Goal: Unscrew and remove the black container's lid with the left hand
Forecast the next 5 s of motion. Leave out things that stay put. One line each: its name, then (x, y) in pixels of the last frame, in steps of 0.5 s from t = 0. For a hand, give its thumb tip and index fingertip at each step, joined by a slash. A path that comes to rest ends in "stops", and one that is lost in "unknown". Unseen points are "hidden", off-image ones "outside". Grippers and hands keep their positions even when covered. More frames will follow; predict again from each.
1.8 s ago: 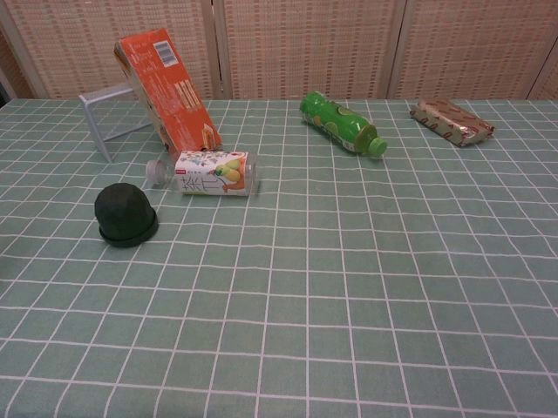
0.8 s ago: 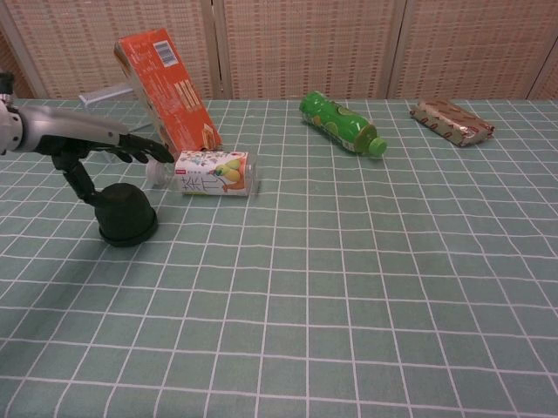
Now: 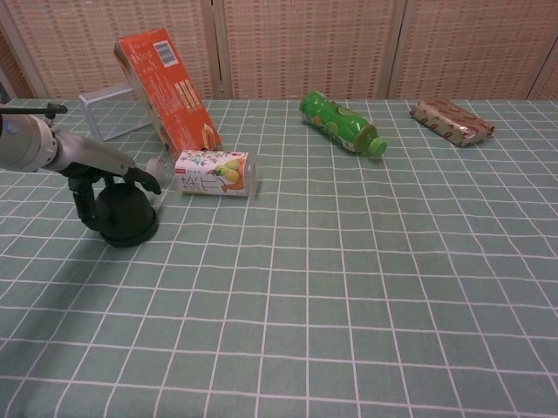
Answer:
black dome-shaped lid: (125, 212) (123, 213) (123, 215) (124, 216) (123, 218) (122, 218) (123, 214) (132, 189) (129, 116) (112, 119) (61, 185)
black round base with dice: (128, 226) (128, 227) (127, 229) (127, 230) (127, 232) (127, 232) (129, 229) (140, 201) (150, 123) (134, 127) (71, 197)
left robot hand: (106, 228)/(160, 192) (105, 233)/(151, 197) (104, 235)/(150, 204) (105, 236)/(151, 208) (106, 237)/(151, 210) (106, 236)/(150, 209) (107, 231)/(152, 205) (119, 206)/(159, 176) (125, 126)/(141, 98) (106, 130)/(126, 102) (43, 202)/(91, 172)

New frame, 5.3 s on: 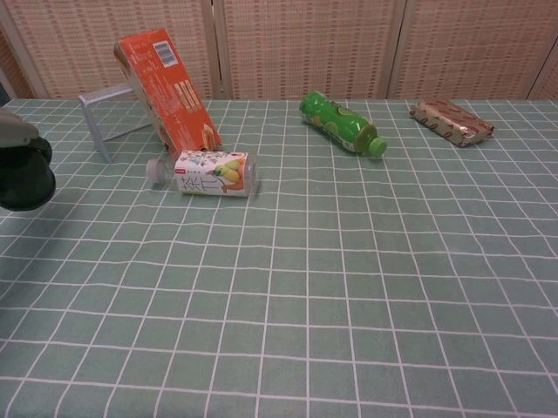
black dome-shaped lid: (20, 179) (27, 185) (59, 198) (58, 207) (60, 212) (58, 211) (58, 210) stops
black round base with dice: (25, 188) (33, 196) (68, 212) (66, 222) (68, 226) (66, 224) (66, 222) stops
left robot hand: (0, 194)/(48, 163) (16, 200)/(57, 170) (43, 212)/(88, 185) (41, 223)/(86, 196) (43, 232)/(90, 201) (40, 232)/(92, 190) (43, 230)/(95, 184) (46, 228)/(99, 183) (42, 225)/(106, 179) (38, 208)/(104, 158) (41, 218)/(92, 170)

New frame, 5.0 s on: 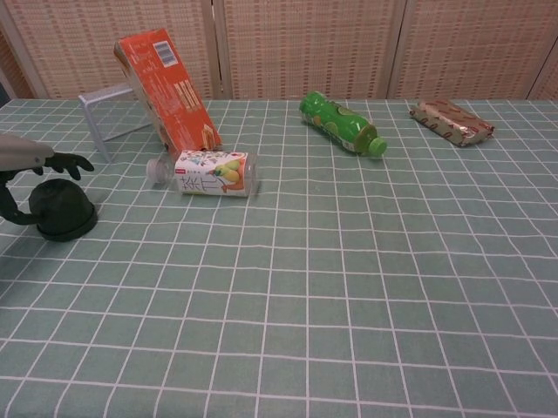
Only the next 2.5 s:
black dome-shaped lid: (62, 207) (65, 205) (49, 170) (7, 191) (7, 204) (7, 204)
left robot hand: (41, 218)/(92, 170) (49, 215)/(85, 185) (29, 179)/(68, 147) (0, 198)/(25, 161) (0, 206)/(28, 163) outside

